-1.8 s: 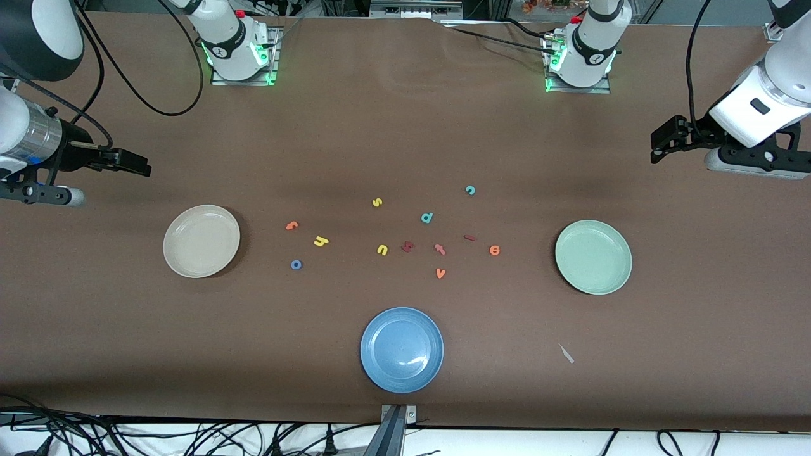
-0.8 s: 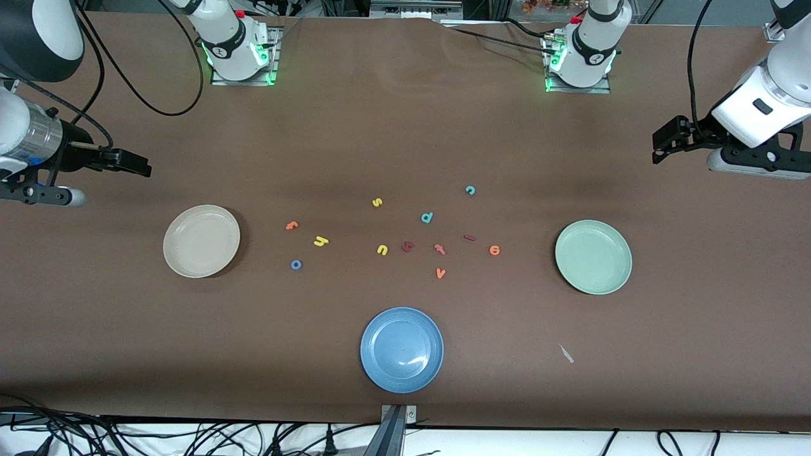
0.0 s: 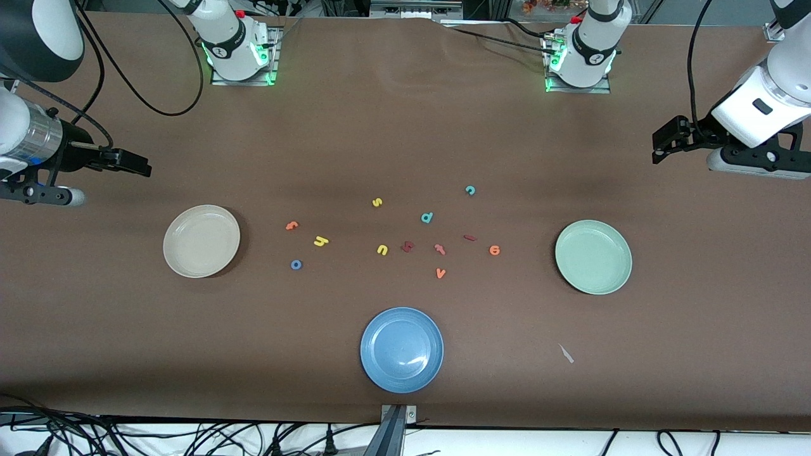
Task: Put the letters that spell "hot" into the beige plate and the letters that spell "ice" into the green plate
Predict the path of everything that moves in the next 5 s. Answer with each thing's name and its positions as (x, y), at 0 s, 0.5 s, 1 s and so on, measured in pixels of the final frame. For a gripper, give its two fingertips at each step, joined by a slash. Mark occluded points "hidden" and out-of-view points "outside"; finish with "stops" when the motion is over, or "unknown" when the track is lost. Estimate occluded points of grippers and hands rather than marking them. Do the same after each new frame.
robot's left gripper: (654, 160)/(705, 166) (654, 160)/(705, 166) (654, 160)/(705, 166) (654, 160)/(705, 166) (654, 160)/(705, 166) (654, 160)/(705, 166) (642, 160)/(692, 168) (585, 174)/(629, 186) (527, 214)/(565, 229) (490, 241)/(515, 253) (476, 243)/(497, 255)
robot's right gripper: (105, 167)/(148, 172) (105, 165)/(148, 171) (108, 164)/(151, 170) (131, 164)/(172, 174) (201, 189)/(235, 204) (283, 208)/(306, 231) (284, 214)/(303, 237) (281, 215)/(299, 237) (283, 219)/(297, 236) (288, 225)/(293, 232) (289, 227)/(293, 232)

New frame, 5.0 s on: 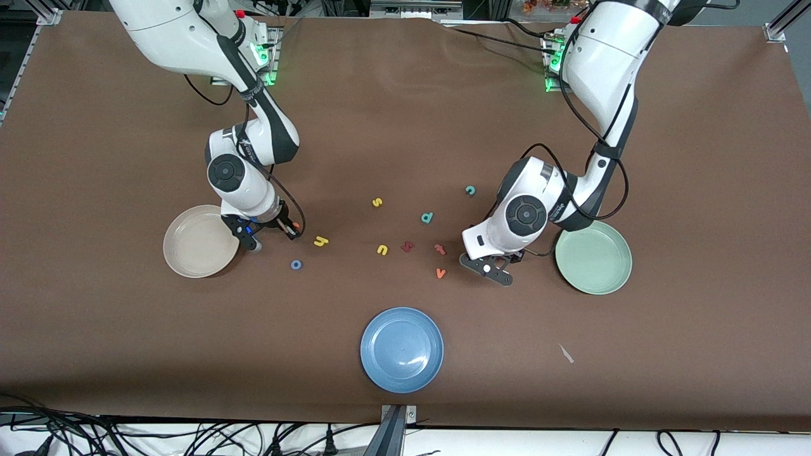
orange letter t: (291, 225) hidden hidden hidden hidden hidden hidden (210, 229) (210, 229) (210, 229) hidden
robot's left gripper: (476, 243)/(497, 255) (482, 242)/(501, 250) (487, 244)/(496, 247) (515, 242)/(524, 244) (581, 244)/(590, 248) (577, 241)/(594, 248) (547, 235)/(578, 252) (499, 216)/(528, 238) (472, 208)/(495, 234) (468, 218)/(479, 249) (470, 224)/(474, 254)
robot's right gripper: (289, 227)/(293, 232) (250, 228)/(256, 230) (200, 227)/(206, 228) (187, 234)/(216, 233) (228, 241)/(261, 238) (267, 254)/(300, 250) (271, 260)/(303, 256) (281, 266)/(305, 262) (284, 266)/(303, 263) (290, 265)/(300, 264) (281, 263)/(291, 262)

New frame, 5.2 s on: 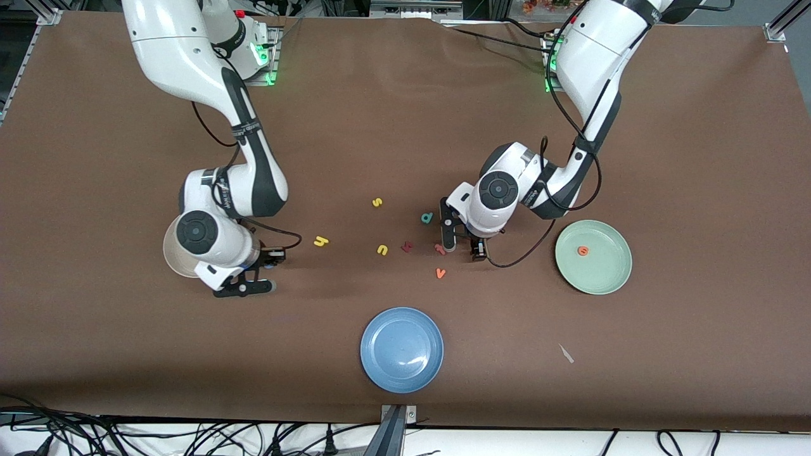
robot's left gripper: (471, 226)/(473, 252) (469, 227)/(471, 248) (469, 237)/(469, 242) (491, 241)/(491, 243) (545, 246)/(546, 248) (585, 250)/(585, 253) (570, 234)/(575, 257) (530, 210)/(546, 242) (490, 195)/(516, 218) (459, 186)/(489, 199) (457, 177)/(486, 185)
robot's right gripper: (263, 263)/(273, 262) (222, 246)/(233, 245) (193, 232)/(213, 229) (233, 235)/(265, 222) (276, 240)/(304, 220) (308, 246)/(332, 225) (306, 250)/(329, 229) (306, 250)/(327, 228) (302, 256)/(322, 231) (309, 255)/(327, 230) (310, 253)/(324, 233)

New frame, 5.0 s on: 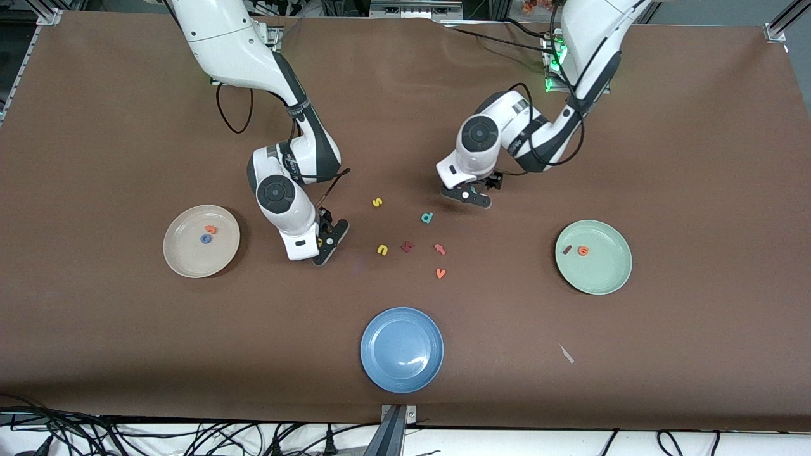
yellow letter h: (321, 241) (321, 241) (299, 243) (259, 247) (235, 249) (225, 249) (217, 248) stops
robot's left gripper: (457, 177)/(486, 185) (454, 182)/(481, 189) (457, 184)/(476, 189) (463, 187)/(473, 189) (476, 192)/(485, 194) (514, 207)/(523, 210) (570, 228)/(579, 233) (597, 247)/(606, 252) (605, 249)/(619, 257) (589, 239)/(620, 258) (610, 223)/(647, 244)
robot's right gripper: (310, 253)/(324, 233) (317, 248)/(322, 241) (319, 245)/(325, 238) (263, 251)/(272, 248) (211, 239)/(220, 240) (187, 237)/(209, 239) (181, 236)/(215, 244) (181, 222)/(216, 234) (158, 201)/(197, 218) (84, 154)/(133, 157) (90, 129)/(137, 132)

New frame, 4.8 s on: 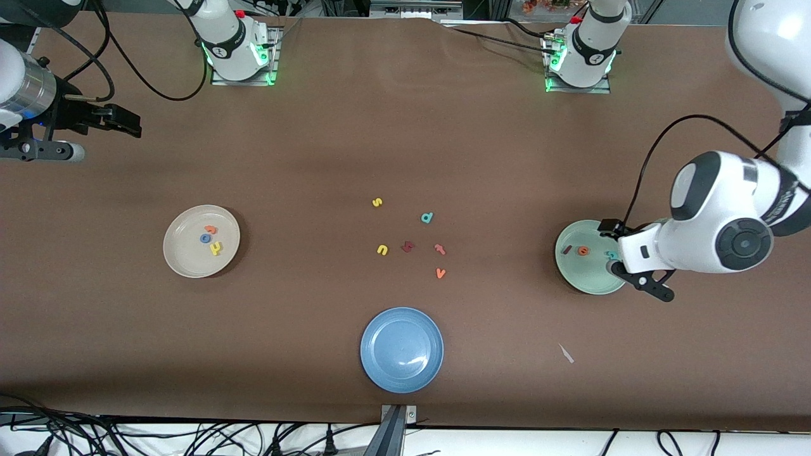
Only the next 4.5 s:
robot's left gripper: (604, 231)/(639, 251) (617, 206)/(657, 231) (641, 212)/(689, 233) (661, 191)/(712, 204) (658, 173)/(708, 182) (664, 172)/(713, 179) (663, 172)/(713, 176) stops
robot's right gripper: (90, 131)/(138, 133) (91, 131)/(137, 131) (91, 131)/(137, 130) (91, 131)/(137, 131) (90, 131)/(136, 131) (89, 132)/(135, 130) (89, 132)/(135, 130) (88, 133)/(134, 131) (84, 142)/(131, 140) (77, 148)/(124, 147)

